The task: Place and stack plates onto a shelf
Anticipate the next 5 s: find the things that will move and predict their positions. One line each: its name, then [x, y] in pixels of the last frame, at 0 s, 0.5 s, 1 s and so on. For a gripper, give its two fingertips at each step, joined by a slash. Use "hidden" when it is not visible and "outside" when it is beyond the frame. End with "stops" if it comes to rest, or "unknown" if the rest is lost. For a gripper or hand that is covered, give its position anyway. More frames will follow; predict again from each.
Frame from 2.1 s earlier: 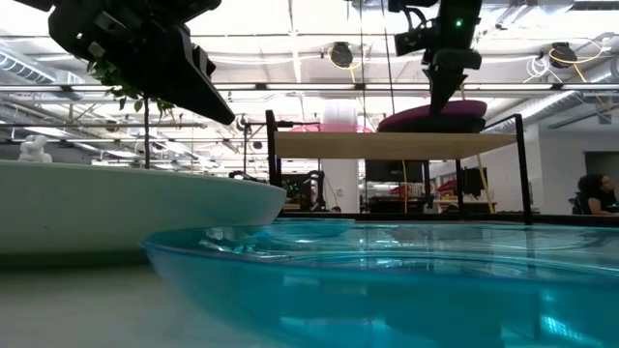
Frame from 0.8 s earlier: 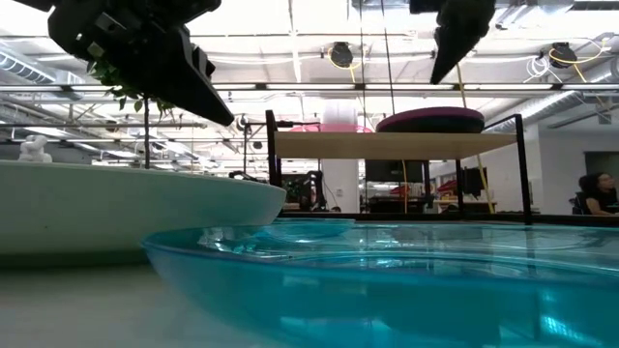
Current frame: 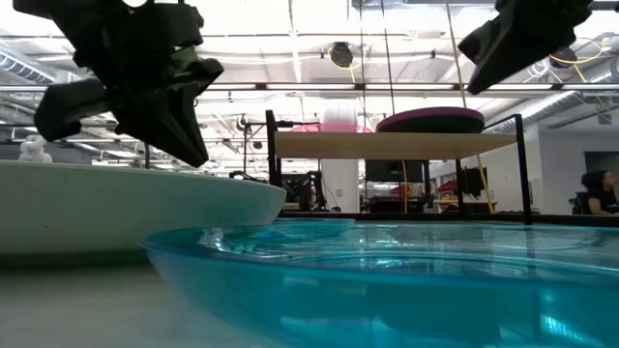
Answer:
translucent blue plate: [286, 229] [286, 229] [286, 229] [286, 229] [287, 229] [289, 229] [295, 222] [307, 185] [330, 118] [345, 64] [345, 45]
robot's left gripper: [208, 162]/[203, 166] [214, 172]/[199, 180] [216, 181]/[191, 195] [218, 188]/[193, 201] [222, 225]/[197, 237] [215, 229]/[209, 232] [226, 222]/[225, 222] [247, 186]/[246, 187] [268, 128]/[268, 129] [291, 80]/[290, 80] [296, 57]/[295, 57]
robot's right gripper: [473, 88]/[471, 89] [473, 87]/[471, 88] [472, 85]/[470, 86] [471, 84]/[469, 85] [470, 83]/[468, 84] [470, 83]/[468, 84] [470, 84]/[468, 84] [471, 85]/[469, 85] [476, 87]/[475, 87] [493, 71]/[493, 71] [488, 31]/[488, 31]

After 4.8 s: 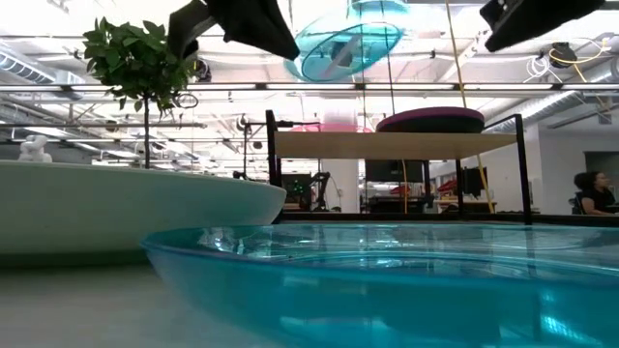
translucent blue plate: [348, 41] [340, 51] [336, 73] [334, 101] [331, 120] [332, 130] stops
robot's left gripper: [296, 57]/[296, 57] [305, 55]/[305, 55] [311, 83]/[310, 83] [309, 104]/[309, 105] [309, 103]/[307, 107] [304, 106]/[303, 109] [291, 79]/[291, 77] [202, 56]/[195, 48] [90, 38]/[63, 21] outside outside
robot's right gripper: [491, 45]/[491, 45] [486, 30]/[486, 30] [483, 31]/[483, 31] [483, 31]/[483, 31] [483, 31]/[483, 31] [484, 31]/[484, 31] [483, 30]/[483, 30] [473, 4]/[473, 4] [461, 21]/[461, 21] [431, 11]/[431, 11] [397, 97]/[397, 97]

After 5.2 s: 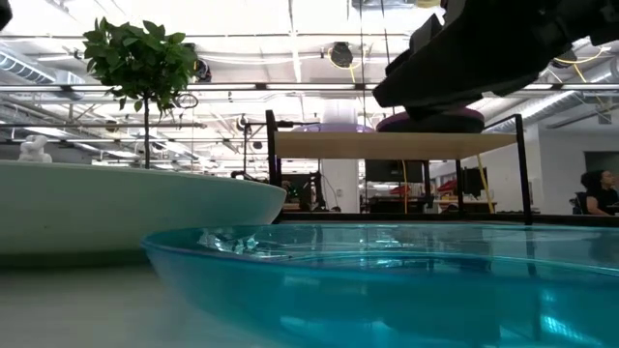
pale green plate: [102, 209] [102, 209] [104, 209] [111, 190] [172, 177] [266, 175] [305, 176] [327, 172] [351, 152] [401, 103] [434, 58]
robot's left gripper: outside outside outside outside [9, 209]/[2, 212] [174, 197]/[171, 199] [203, 198]/[201, 200] [232, 179]/[226, 184] [293, 99]/[259, 127] [269, 96]/[243, 102] [269, 95]/[253, 94]
robot's right gripper: [389, 99]/[389, 99] [376, 106]/[376, 106] [372, 119]/[372, 119] [364, 122]/[363, 122] [336, 83]/[335, 84] [407, 91]/[386, 93] [426, 169]/[408, 161] [443, 186]/[442, 186] [438, 176]/[437, 175] [484, 95]/[483, 95] [519, 48]/[519, 48]

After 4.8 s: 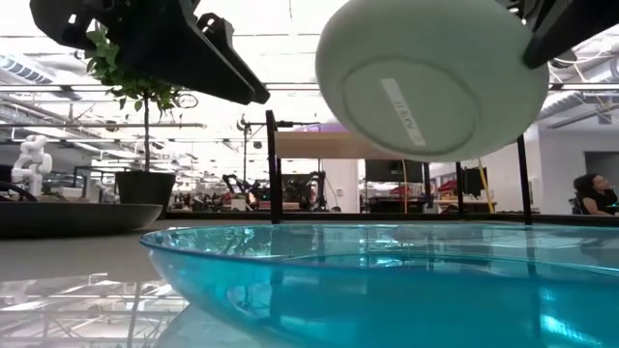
pale green plate: [431, 74] [430, 33] [410, 22] [412, 56] [423, 99] [426, 111] stops
robot's left gripper: [268, 96]/[251, 97] [270, 98]/[257, 95] [271, 104]/[264, 95] [270, 105]/[265, 93] [273, 108]/[270, 97] [273, 108]/[270, 98] [272, 109]/[269, 100] [272, 109]/[269, 99] [272, 109]/[268, 96] [242, 94]/[209, 70] [192, 68]/[92, 36]
robot's right gripper: [524, 61]/[524, 61] [501, 16]/[501, 16] outside [439, 60]/[439, 60] [447, 92]/[447, 92] [448, 104]/[447, 103] [450, 103]/[449, 103] [452, 93]/[449, 92] [453, 68]/[449, 69] [455, 20]/[448, 28] [495, 2]/[482, 15]

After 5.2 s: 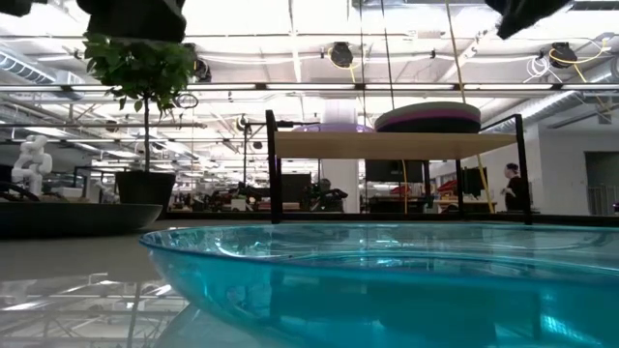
translucent blue plate: [421, 285] [421, 285] [421, 287] [425, 221] [430, 145] [363, 50] [334, 21] [335, 26] [338, 37] [337, 50] [338, 83]
robot's left gripper: [177, 33]/outside [230, 147]/[49, 234] [263, 201]/[161, 283] [219, 258]/[200, 272] [265, 213]/[262, 215] [255, 34]/[253, 34] [258, 14]/[257, 14] [312, 33]/[312, 34] [311, 39]/[311, 39] [312, 50]/[312, 50] [317, 87]/[317, 88]
robot's right gripper: [520, 20]/[503, 35] [523, 58]/[505, 71] [527, 76]/[509, 87] [529, 77]/[511, 88] [525, 77]/[507, 87] [524, 59]/[510, 69] [500, 65]/[490, 70] [512, 85]/[501, 90] [507, 72]/[497, 80] [501, 48]/[490, 60] [502, 49]/[489, 59]

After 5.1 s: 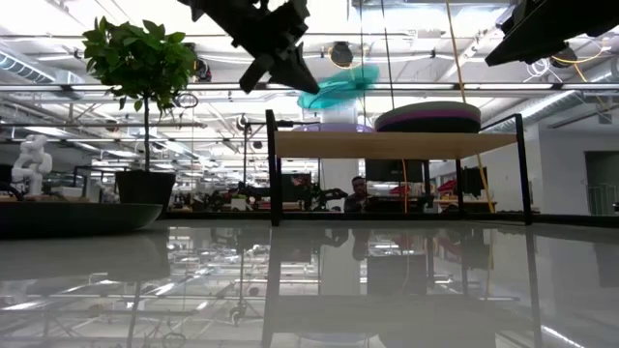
translucent blue plate: [339, 88] [330, 103] [329, 117] [331, 129] stops
dark gray plate: [56, 219] [56, 219] [56, 219] [56, 219] [56, 219] [56, 219] [56, 219] [56, 220] [58, 220] [74, 203] [135, 115]
robot's left gripper: [316, 90]/[316, 91] [310, 104]/[310, 104] [315, 101]/[312, 106] [313, 101]/[311, 106] [263, 64]/[258, 64] [141, 86]/[127, 80] [57, 174]/[31, 171] outside outside outside [4, 95]/outside
robot's right gripper: [502, 49]/[490, 59] [505, 34]/[492, 46] [506, 31]/[493, 44] [506, 30]/[493, 44] [517, 16]/[501, 32] [529, 7]/[511, 27] [529, 8]/[511, 28] [528, 19]/[510, 37] [528, 19]/[510, 37] [528, 17]/[510, 36] outside/[474, 11]

